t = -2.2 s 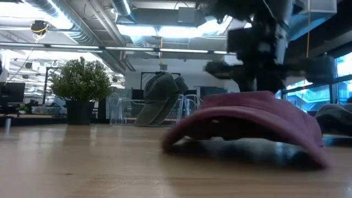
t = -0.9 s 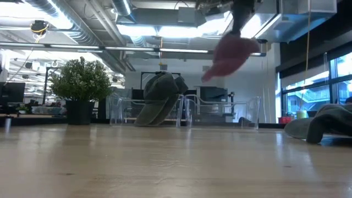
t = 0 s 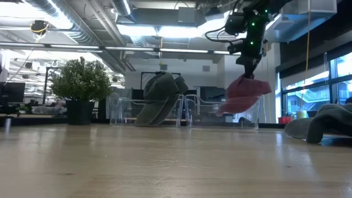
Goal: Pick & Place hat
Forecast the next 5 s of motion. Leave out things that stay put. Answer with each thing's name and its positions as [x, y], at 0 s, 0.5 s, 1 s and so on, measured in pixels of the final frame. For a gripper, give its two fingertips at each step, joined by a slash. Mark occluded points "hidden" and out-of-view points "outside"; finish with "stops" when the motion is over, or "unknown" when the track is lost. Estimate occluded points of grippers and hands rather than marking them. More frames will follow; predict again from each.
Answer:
red baseball cap: [244, 95] [243, 102] stops
dark green baseball cap: [325, 124] [325, 124] [325, 124] [325, 124] [325, 124] [325, 124] [325, 124] [316, 125] [276, 129] [251, 128] [226, 127]
robot's left gripper: outside outside outside outside outside outside outside outside outside outside [197, 7]/outside
robot's right gripper: [249, 76]/[249, 76] [244, 79]/[244, 79] [247, 79]/[250, 77] [243, 56]/[246, 55] [277, 29]/[282, 35] outside outside outside [340, 150]/[336, 149] [275, 118]/[271, 117] [268, 113]/[264, 111]

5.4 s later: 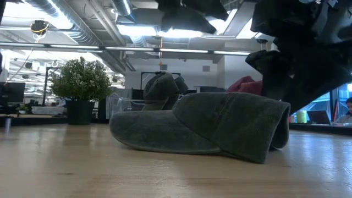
dark green baseball cap: [206, 127] [206, 127] [206, 127] [192, 127] [175, 118] [175, 107] [175, 102] [170, 90] [160, 66] [150, 42] [145, 53]
robot's left gripper: [215, 31]/[226, 19] [237, 39]/[247, 23] [230, 55]/[239, 43] [225, 59]/[232, 47] [220, 65]/[225, 54] [217, 66]/[221, 57] [212, 72]/[214, 69] [205, 60]/[205, 60] [177, 17]/[177, 17] [161, 23]/[161, 23] [151, 30]/[151, 30]
robot's right gripper: [277, 112]/[261, 109] [286, 54]/[278, 59] [283, 86]/[274, 90] [269, 154]/[265, 150] [247, 104]/[246, 104] [220, 55]/[219, 55] [219, 53]/[218, 53] [222, 52]/[218, 54] [238, 18]/[239, 18] [236, 20]/[240, 18] [236, 32]/[243, 30]

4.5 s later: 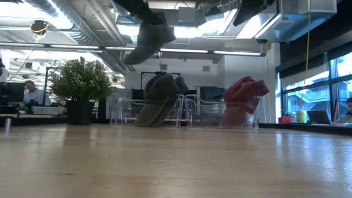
dark green baseball cap: [150, 40] [144, 54] [142, 69] [142, 78] [142, 79] [141, 81] [144, 86] [146, 89] [146, 92] [147, 94] [147, 95]
robot's left gripper: [161, 23]/[161, 23] [151, 32]/[151, 32] [148, 48]/[148, 48] [153, 63]/[153, 63] [153, 65]/[153, 65] [152, 69]/[152, 69] [154, 67]/[154, 67] [155, 69]/[155, 69] [154, 66]/[155, 66] [147, 72]/[148, 72] [148, 70]/[149, 70]
robot's right gripper: [236, 22]/[240, 20] [236, 33]/[243, 31] [234, 34]/[241, 33] [228, 33]/[235, 33] [227, 33]/[234, 35] [227, 33]/[234, 35] [227, 33]/[234, 35] [227, 34]/[235, 35] [228, 34]/[235, 35] [229, 36]/[236, 36] [229, 38]/[235, 38]

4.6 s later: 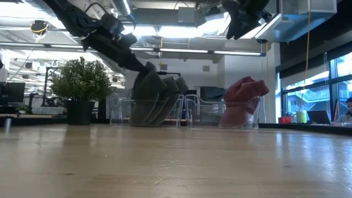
robot's left gripper: [148, 72]/[148, 71] [148, 70]/[149, 70] [151, 79]/[154, 80] [148, 61]/[150, 58] [136, 18]/[137, 7] outside [96, 16]/[89, 2] [99, 35]/[96, 24] [100, 47]/[98, 37] [100, 57]/[99, 48] [100, 57]/[99, 48]
robot's right gripper: [229, 37]/[236, 37] [229, 38]/[235, 38] [228, 38]/[234, 38] [227, 38]/[234, 38] [197, 26]/[201, 31] [240, 17]/[240, 25] [264, 7]/[263, 15] outside/[280, 8] [289, 7]/[286, 16] [279, 21]/[276, 29] [275, 32]/[272, 40]

